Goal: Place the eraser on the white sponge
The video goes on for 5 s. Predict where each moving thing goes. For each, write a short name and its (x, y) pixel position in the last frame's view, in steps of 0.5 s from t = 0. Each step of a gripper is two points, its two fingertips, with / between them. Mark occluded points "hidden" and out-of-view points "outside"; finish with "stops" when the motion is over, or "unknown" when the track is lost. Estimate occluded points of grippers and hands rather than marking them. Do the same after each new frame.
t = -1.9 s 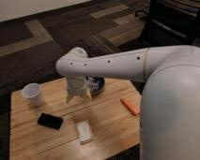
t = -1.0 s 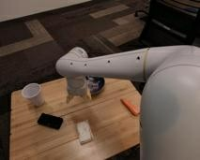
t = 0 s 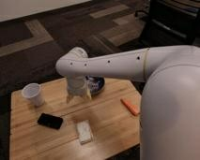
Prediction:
robot's right gripper: (68, 105)/(87, 103) (68, 105)/(87, 103) (68, 105)/(87, 103) (68, 105)/(87, 103) (65, 106)/(84, 101) (50, 117)/(67, 103) (46, 129)/(59, 110) (48, 130)/(59, 110) (46, 129)/(56, 109) (42, 129)/(49, 110) (41, 130)/(48, 111)

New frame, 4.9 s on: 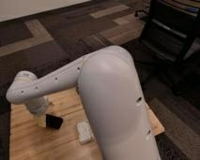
black eraser: (50, 121) (50, 121) (50, 121) (51, 119) (55, 117) (66, 122) (76, 129) (82, 132) (86, 134) stops
robot's right gripper: (41, 130)/(48, 111) (41, 131)/(48, 113) (43, 131)/(49, 113) (46, 123)/(47, 120) (49, 120)/(49, 118) (63, 125)/(64, 123) (73, 128)/(74, 127) (78, 130)/(79, 129) (82, 131)/(83, 130) (80, 131)/(83, 129) (73, 136)/(90, 124)

